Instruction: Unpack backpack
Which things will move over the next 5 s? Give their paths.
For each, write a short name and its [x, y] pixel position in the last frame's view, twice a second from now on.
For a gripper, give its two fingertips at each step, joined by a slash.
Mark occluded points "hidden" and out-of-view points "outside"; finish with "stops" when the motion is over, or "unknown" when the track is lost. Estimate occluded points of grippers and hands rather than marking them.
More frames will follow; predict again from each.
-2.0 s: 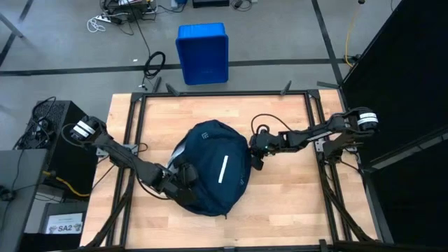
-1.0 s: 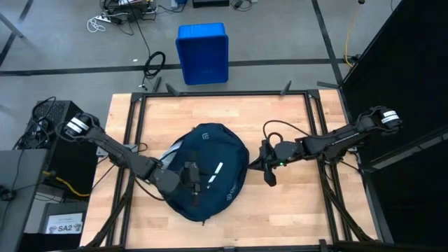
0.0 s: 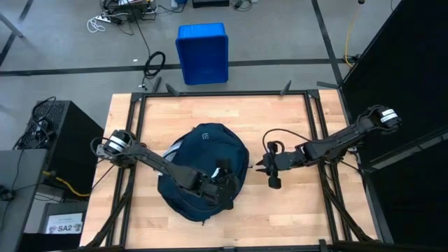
robot's left gripper: [240, 174]/[240, 182] [244, 168]/[245, 179] [250, 168]/[251, 181] [249, 167]/[251, 180] [245, 167]/[246, 179] [244, 166]/[244, 178] [248, 167]/[247, 178] [251, 166]/[250, 177] [249, 165]/[248, 175] [249, 170]/[249, 170] [246, 174]/[246, 174]
robot's right gripper: [256, 170]/[256, 166] [257, 171]/[257, 162] [255, 168]/[255, 161] [249, 170]/[249, 161] [247, 169]/[247, 167] [249, 177]/[249, 177] [247, 179]/[247, 179] [247, 179]/[247, 179] [247, 180]/[247, 180] [247, 181]/[247, 181] [250, 186]/[249, 183]

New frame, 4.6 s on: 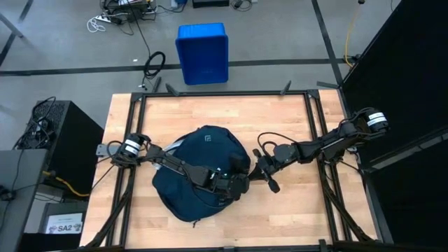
robot's left gripper: [249, 170]/[249, 170] [245, 176]/[245, 176] [249, 179]/[249, 179] [254, 176]/[254, 176] [244, 181]/[244, 181] [230, 189]/[230, 189] [230, 187]/[230, 187] [237, 184]/[237, 184] [237, 184]/[237, 184] [228, 194]/[228, 194] [217, 201]/[217, 201]
robot's right gripper: [247, 181]/[247, 181] [249, 185]/[248, 181] [249, 179]/[246, 167] [245, 182]/[242, 171] [235, 176]/[235, 176] [238, 173]/[238, 173] [239, 184]/[238, 180] [231, 190]/[228, 179] [227, 184]/[226, 183] [230, 180]/[230, 180] [233, 176]/[233, 176]

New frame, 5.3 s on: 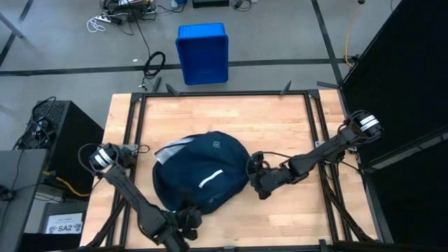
dark blue backpack: [200, 173] [213, 171] [225, 170] [227, 169] [228, 169] [230, 168] [232, 167] [237, 169] [242, 170] stops
robot's left gripper: [203, 204]/[203, 204] [199, 207]/[199, 207] [212, 202]/[212, 202] [217, 197]/[217, 197] [217, 190]/[217, 190] [218, 191]/[218, 191] [219, 192]/[219, 192] [216, 194]/[216, 194] [218, 206]/[218, 206] [224, 200]/[224, 200] [225, 199]/[225, 199]
robot's right gripper: [244, 174]/[244, 174] [264, 155]/[264, 155] [267, 170]/[265, 165] [264, 184]/[259, 170] [234, 206]/[229, 193] [220, 204]/[217, 194] [236, 188]/[236, 187] [260, 184]/[260, 184] [269, 183]/[269, 183] [265, 203]/[263, 198] [250, 212]/[246, 201]

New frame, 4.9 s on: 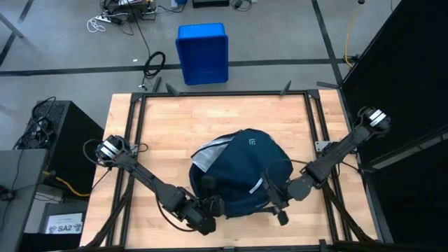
dark blue backpack: [241, 173] [241, 173] [241, 173] [241, 173] [241, 173] [246, 173] [252, 173] [255, 175] stops
robot's left gripper: [225, 199]/[225, 199] [225, 196]/[225, 198] [210, 183]/[211, 191] [186, 170]/[188, 178] [181, 158]/[184, 163] [196, 157]/[199, 162] [231, 194]/[231, 201] [222, 191]/[221, 199] [213, 163]/[213, 170] [212, 151]/[213, 156] [216, 148]/[217, 154]
robot's right gripper: [254, 211]/[249, 200] [235, 216]/[232, 206] [233, 209]/[231, 199] [238, 214]/[236, 205] [261, 220]/[259, 213] [280, 174]/[281, 172] [278, 146]/[279, 145] [289, 151]/[290, 150] [270, 172]/[270, 170] [262, 177]/[262, 176] [248, 167]/[248, 166]

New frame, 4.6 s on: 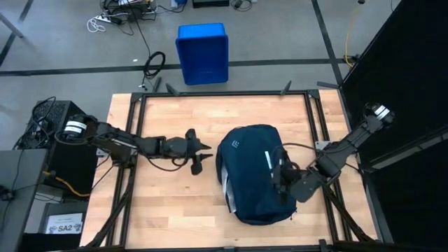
robot's left gripper: [212, 149]/[213, 154] [218, 147]/[218, 154] [221, 142]/[221, 145] [219, 146]/[219, 146] [215, 144]/[215, 144] [214, 149]/[214, 149] [219, 147]/[219, 147] [214, 148]/[214, 148] [205, 149]/[205, 150] [216, 149]/[216, 157] [219, 147]/[219, 155]
robot's right gripper: [259, 176]/[259, 174] [246, 165]/[246, 163] [240, 148]/[240, 146] [235, 142]/[236, 140] [231, 143]/[231, 138] [214, 152]/[214, 145] [214, 153]/[214, 146] [213, 148]/[213, 147] [214, 145]/[214, 143] stops

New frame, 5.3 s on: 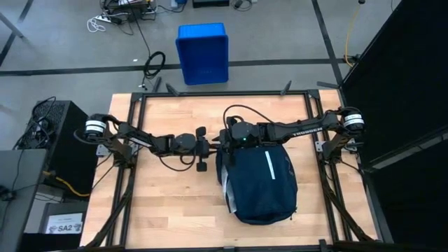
robot's left gripper: [220, 149]/[220, 150] [215, 146]/[215, 146] [210, 143]/[210, 143] [210, 145]/[210, 145] [209, 145]/[209, 145] [209, 145]/[209, 146] [203, 136]/[205, 144] [200, 141]/[200, 149] [211, 145]/[210, 153] [220, 145]/[217, 154] [221, 145]/[217, 158]
robot's right gripper: [212, 143]/[212, 141] [214, 149]/[214, 146] [214, 153]/[215, 144] [207, 153]/[208, 145] [208, 153]/[208, 146] [209, 149]/[209, 149] [209, 151]/[209, 151] [207, 154]/[207, 154] [206, 157]/[206, 157] stops

